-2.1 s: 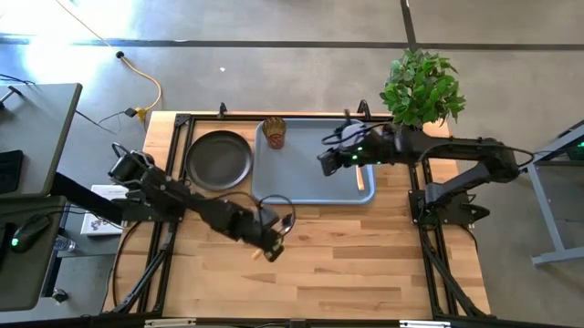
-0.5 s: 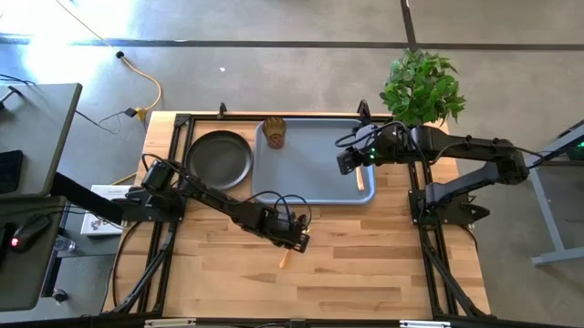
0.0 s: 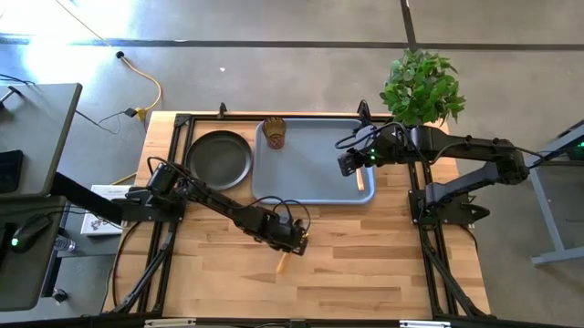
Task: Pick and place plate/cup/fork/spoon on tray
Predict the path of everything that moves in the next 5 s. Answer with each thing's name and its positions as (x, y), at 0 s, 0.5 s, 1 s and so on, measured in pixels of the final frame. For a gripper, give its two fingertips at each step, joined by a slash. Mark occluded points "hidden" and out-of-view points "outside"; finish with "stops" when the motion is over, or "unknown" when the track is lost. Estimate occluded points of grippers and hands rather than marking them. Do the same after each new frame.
spoon with wooden handle: (291, 248) (291, 249) (298, 251) (299, 253) (298, 253) (299, 253) (301, 252) (306, 252) stops
robot's left gripper: (289, 247)/(291, 248) (290, 248)/(295, 249) (295, 254)/(301, 255) (294, 257)/(299, 259) (292, 255)/(298, 257) (293, 255)/(299, 257) (297, 258)/(303, 260) (303, 256)/(308, 258) (308, 234)/(310, 239) (282, 210)/(281, 217) (258, 194)/(257, 202)
robot's right gripper: (343, 157)/(348, 154) (344, 158)/(349, 155) (344, 158)/(349, 155) (343, 159)/(348, 156) (343, 159)/(348, 157) (343, 159)/(348, 157) (343, 160)/(348, 157) (343, 162)/(348, 159) (343, 180)/(347, 177) (339, 205)/(345, 203) (309, 216)/(316, 215)

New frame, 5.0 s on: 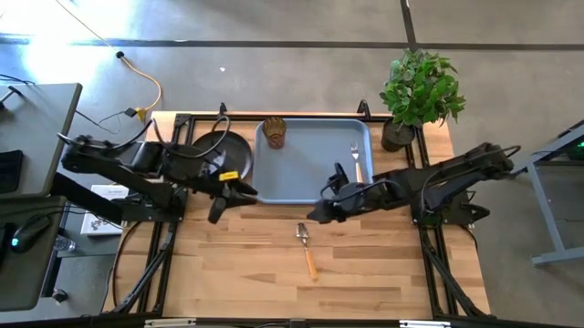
robot's right gripper: (309, 216)/(316, 215) (296, 229)/(302, 228) (307, 215)/(314, 214) (312, 242)/(320, 240) (313, 251)/(321, 249) (310, 254)/(318, 252) (305, 256)/(313, 254) (307, 257)/(314, 255) (313, 254)/(316, 253) stops

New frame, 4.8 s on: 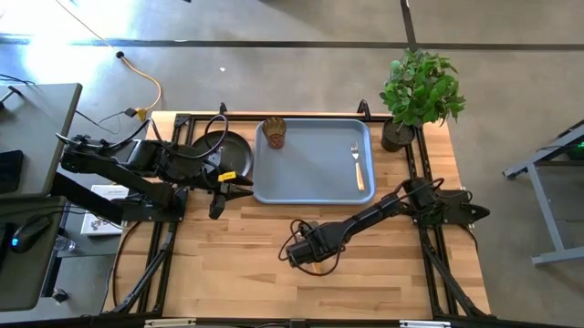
spoon with wooden handle: (309, 250) (309, 249) (308, 242) (311, 228) (316, 209) (328, 177) (340, 151) (345, 147) (347, 155) stops
robot's left gripper: (253, 185)/(253, 193) (253, 185)/(253, 193) (253, 185)/(253, 193) (253, 185)/(253, 193) (254, 185)/(253, 192) (256, 171)/(256, 179) (257, 148)/(259, 156) (253, 127)/(256, 133) (249, 118)/(253, 124) (247, 113)/(251, 119) (246, 110)/(251, 116)
robot's right gripper: (312, 254)/(313, 253) (311, 253)/(313, 253) (307, 249)/(308, 249) (308, 231)/(310, 231) (315, 208)/(317, 207) (329, 181)/(331, 180) (341, 152)/(343, 151) (346, 149)/(347, 149) (346, 161)/(347, 161) (346, 168)/(347, 168) (354, 156)/(355, 156)

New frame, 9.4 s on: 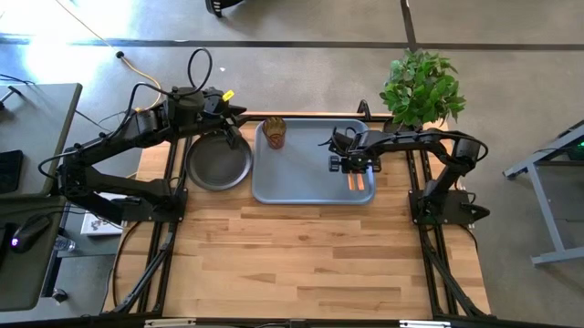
robot's left gripper: (247, 109)/(251, 115) (247, 109)/(251, 115) (247, 109)/(251, 115) (244, 109)/(248, 115) (226, 130)/(230, 135) (223, 158)/(227, 163) (224, 171)/(231, 177) (232, 180)/(238, 186) (230, 186)/(236, 193) stops
robot's right gripper: (347, 172)/(351, 172) (346, 171)/(353, 172) (344, 173)/(351, 173) (334, 159)/(340, 159) (302, 134)/(305, 132) (302, 130)/(305, 128) (303, 131)/(305, 129) (303, 133)/(306, 131) stops

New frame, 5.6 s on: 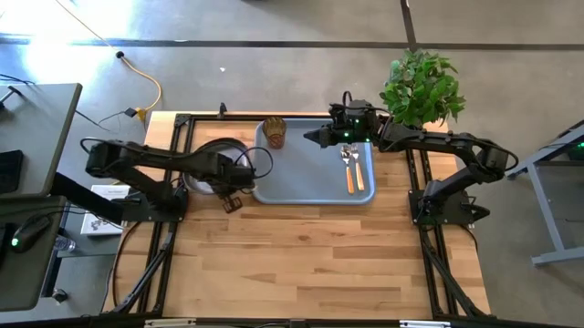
round black plate: (215, 166) (224, 161) (248, 163) (263, 173) (267, 180) (271, 184) (275, 185) (276, 185) (276, 184) (280, 188) (293, 182)
robot's left gripper: (228, 190)/(228, 190) (224, 189)/(224, 189) (230, 192)/(230, 192) (232, 194)/(232, 194) (234, 197)/(234, 197) (238, 199)/(238, 199) (241, 200)/(241, 200) (242, 199)/(242, 199) (242, 199)/(242, 199) (245, 197)/(240, 200) (245, 194)/(239, 201)
robot's right gripper: (305, 136)/(307, 135) (301, 135)/(304, 135) (292, 139)/(293, 138) (290, 132)/(290, 128) (304, 137)/(309, 134) (314, 155)/(319, 153) (310, 169)/(316, 166) (309, 172)/(315, 170) (314, 170)/(314, 170) (315, 171)/(315, 171) (323, 165)/(323, 165)

